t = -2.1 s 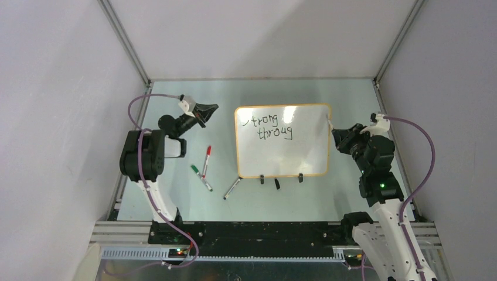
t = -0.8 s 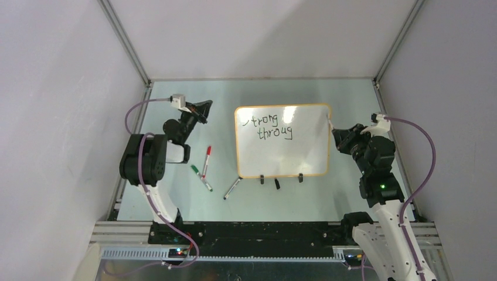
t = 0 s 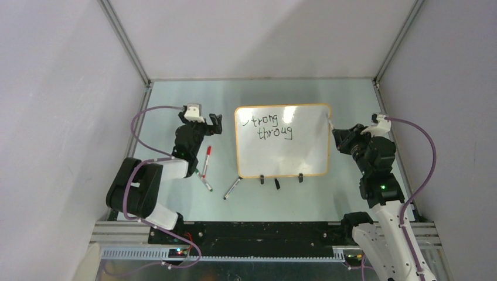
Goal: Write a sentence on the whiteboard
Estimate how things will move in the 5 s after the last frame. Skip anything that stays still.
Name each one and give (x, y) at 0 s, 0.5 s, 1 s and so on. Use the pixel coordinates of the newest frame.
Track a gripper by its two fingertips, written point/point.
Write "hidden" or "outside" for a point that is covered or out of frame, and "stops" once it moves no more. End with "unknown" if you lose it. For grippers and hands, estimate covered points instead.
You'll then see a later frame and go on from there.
white marker with black tip: (334, 130) (335, 130) (335, 130) (334, 130) (334, 130) (334, 130) (334, 131) (334, 131) (329, 132) (312, 136) (306, 137)
robot's left gripper: (200, 113)/(220, 115) (204, 116)/(225, 116) (204, 115)/(225, 114) (206, 110)/(227, 109) (210, 112)/(230, 111) (217, 112)/(233, 113) (222, 111)/(236, 112) stops
robot's right gripper: (335, 130)/(336, 130) (336, 130)/(336, 130) (336, 130)/(337, 130) (335, 130)/(336, 131) (335, 130)/(336, 131) (335, 131)/(336, 131) (335, 131)/(336, 131) (335, 131)/(336, 131) (330, 132)/(331, 132) (311, 136)/(312, 136) (305, 138)/(306, 137)

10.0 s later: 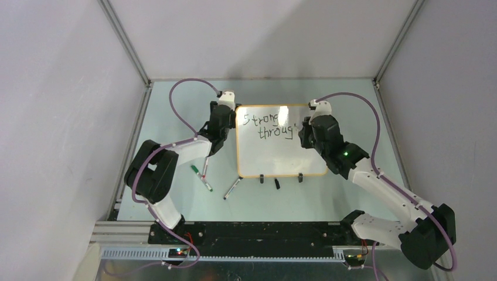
white marker with black tip: (301, 133) (301, 138) (301, 138) (302, 135) (304, 134) (306, 134) (306, 137) (302, 142) (296, 146) (290, 151) (284, 158)
robot's right gripper: (302, 133)/(303, 133) (302, 139)/(303, 138) (301, 138)/(302, 138) (301, 134)/(302, 134) (304, 133)/(305, 133) (306, 134)/(307, 133) (306, 137)/(307, 137) (307, 136)/(308, 136) (302, 144)/(303, 143) (288, 148)/(289, 148) (283, 157)/(284, 156)

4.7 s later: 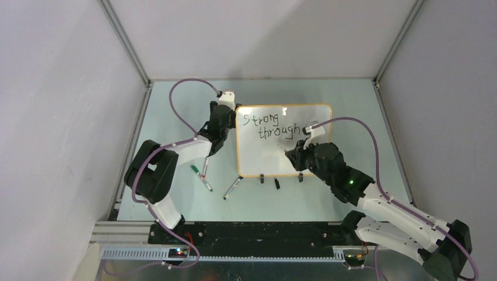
white marker with black tip: (288, 154) (280, 161) (274, 159) (270, 156) stops
robot's right gripper: (287, 152)/(288, 152) (278, 159)/(279, 159) (272, 158)/(273, 158) (267, 153)/(268, 152) (267, 154)/(268, 153) (268, 154)/(269, 154) (271, 155)/(272, 155) stops

